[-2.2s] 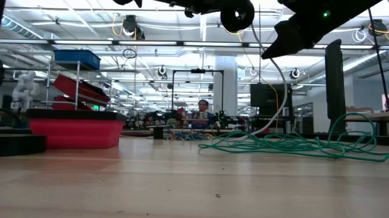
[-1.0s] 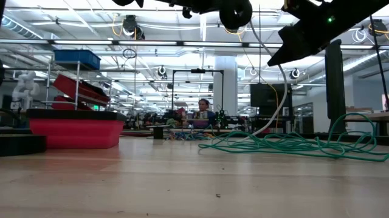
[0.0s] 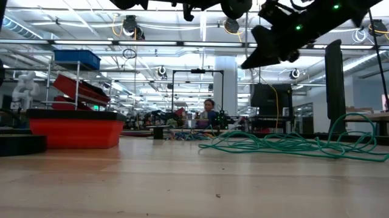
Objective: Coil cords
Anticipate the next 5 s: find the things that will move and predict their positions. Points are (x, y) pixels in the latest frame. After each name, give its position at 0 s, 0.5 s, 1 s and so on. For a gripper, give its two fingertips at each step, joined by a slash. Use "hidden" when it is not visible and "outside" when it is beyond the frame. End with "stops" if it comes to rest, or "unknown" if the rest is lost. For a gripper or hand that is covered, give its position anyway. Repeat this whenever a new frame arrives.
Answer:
black spool: (236, 4) (234, 25) (232, 46) (230, 67) (231, 67) (237, 61) (241, 44) (241, 27) (238, 33) (237, 36) (237, 37)
white cord: (251, 74) (245, 78) (240, 82) (234, 87) (251, 82) (264, 81) (271, 76) (287, 68) (299, 58) (301, 44) (303, 34)
robot's left gripper: outside (242, 22)/(242, 22) (239, 40)/(239, 40) (232, 56)/(232, 56) (232, 57)/(232, 57) (239, 51)/(239, 51) (243, 31)/(243, 31) (240, 14)/(240, 14) (236, 25)/(236, 25) (234, 29)/(234, 29) (235, 30)/(235, 30)
robot's right gripper: (244, 68)/(244, 68) (228, 64)/(228, 64) (226, 61)/(226, 61) (228, 52)/(228, 52) (247, 53)/(247, 53) (255, 68)/(255, 68) (253, 66)/(254, 66) (259, 75)/(259, 75) (262, 70)/(262, 69) (271, 55)/(271, 55) (278, 45)/(278, 45)

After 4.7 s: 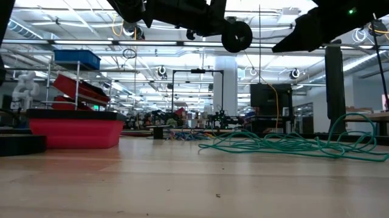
white cord: (303, 38) (303, 32) (304, 27) (301, 26) (293, 28) (287, 33) (285, 37) (284, 37) (284, 37) (281, 35) (278, 32)
robot's right gripper: (275, 50)/(275, 49) (280, 43)/(280, 43) (284, 38)/(285, 38) (285, 36)/(287, 36) (285, 36)/(287, 36) (284, 44)/(284, 44) (282, 45)/(284, 45) (282, 46)/(283, 46) (281, 47)/(283, 47) (281, 46)/(282, 47) (279, 38)/(280, 40)

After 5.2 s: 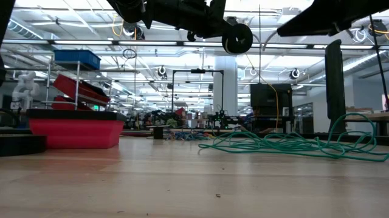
black spool: (237, 39) (237, 39) (238, 39) (239, 38) (239, 39) (238, 40) (238, 41) (239, 38) (239, 36) (236, 49) (232, 61)
white cord: (277, 31) (263, 68) (261, 75) (266, 74) (266, 73) (266, 73) (266, 73) (262, 73) (247, 71) (233, 74) (233, 70)
robot's left gripper: (236, 31)/(236, 31) (236, 32)/(236, 32) (236, 32)/(236, 32) (237, 31)/(237, 31) (237, 31)/(237, 31) (237, 32)/(237, 32) (237, 33)/(237, 33) (237, 31)/(237, 31) (238, 23)/(238, 23) (235, 40)/(235, 40) (233, 52)/(233, 52)
robot's right gripper: (279, 33)/(280, 34) (276, 37)/(278, 38) (269, 62)/(273, 60) (263, 78)/(267, 76) (261, 83)/(262, 82) (261, 80)/(263, 80) (264, 81)/(265, 80) (266, 83)/(266, 83) (246, 91)/(246, 91) (223, 70)/(223, 70) (229, 48)/(229, 48)

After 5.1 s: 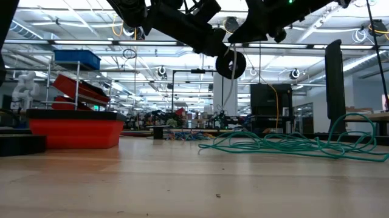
black spool: (231, 65) (234, 64) (242, 49) (244, 41) (243, 40) (243, 34) stops
white cord: (234, 68) (251, 62) (259, 71) (259, 68) (265, 69) (268, 68) (268, 67) stops
robot's left gripper: (232, 54)/(232, 54) (235, 54)/(235, 54) (243, 36)/(243, 36) (242, 29)/(242, 29) (241, 30)/(241, 30) (240, 24)/(240, 24) (239, 22)/(239, 22) (239, 24)/(239, 24) (241, 25)/(241, 25) stops
robot's right gripper: (231, 42)/(231, 42) (254, 61)/(254, 61) (255, 68)/(255, 68) (256, 67)/(257, 67) (266, 77)/(267, 77) (275, 86)/(276, 86) (275, 84)/(275, 84) (274, 84)/(278, 83) (272, 85)/(276, 84) (264, 83)/(265, 83) (267, 87)/(267, 87)

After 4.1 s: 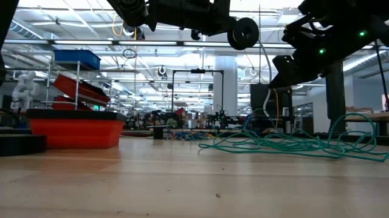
black spool: (243, 33) (243, 35) (243, 36) (243, 37) (243, 37) (244, 36) (244, 35) (244, 34) (241, 38) (240, 45) (241, 54)
white cord: (269, 65) (270, 66) (271, 66) (272, 67) (274, 67) (275, 67) (275, 66) (273, 66) (238, 62) (235, 62) (239, 64)
robot's left gripper: (241, 26)/(241, 26) (241, 26)/(241, 26) (241, 29)/(241, 29) (241, 29)/(241, 29) (241, 28)/(241, 28) (241, 28)/(241, 28) (242, 27)/(242, 27) (242, 25)/(242, 25) (238, 25)/(238, 25) (240, 39)/(240, 39) (242, 40)/(242, 40)
robot's right gripper: (271, 86)/(276, 86) (264, 84)/(264, 84) (270, 89)/(271, 89) (283, 78)/(287, 79) (289, 89)/(295, 87) (276, 85)/(280, 86) (272, 87)/(274, 88) (272, 88)/(272, 88) (235, 78)/(235, 78) (229, 70)/(229, 70) (234, 75)/(234, 75)

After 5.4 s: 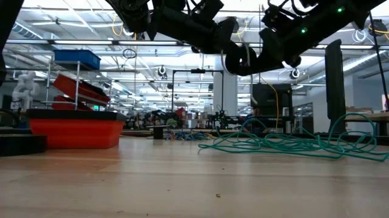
black spool: (241, 61) (241, 53) (241, 45) (245, 46) (250, 47) (254, 48) (256, 48) (258, 48) stops
white cord: (242, 65) (243, 61) (244, 56) (248, 51) (252, 46) (257, 41) (255, 41) (253, 41) (255, 44) (260, 48) (264, 52)
robot's left gripper: (241, 50)/(241, 50) (242, 49)/(242, 49) (239, 35)/(239, 35) (240, 34)/(240, 34) (240, 37)/(240, 37) (248, 44)/(248, 44) (248, 43)/(248, 43) (251, 45)/(251, 45) (254, 44)/(254, 44) (257, 42)/(257, 42) (257, 42)/(257, 42)
robot's right gripper: (248, 73)/(248, 73) (257, 68)/(257, 68) (251, 61)/(251, 61) (247, 44)/(247, 44) (255, 37)/(255, 37) (260, 33)/(260, 33) (251, 32)/(251, 32) (248, 30)/(248, 30) (250, 35)/(250, 35) (257, 47)/(257, 47) (259, 53)/(259, 53)

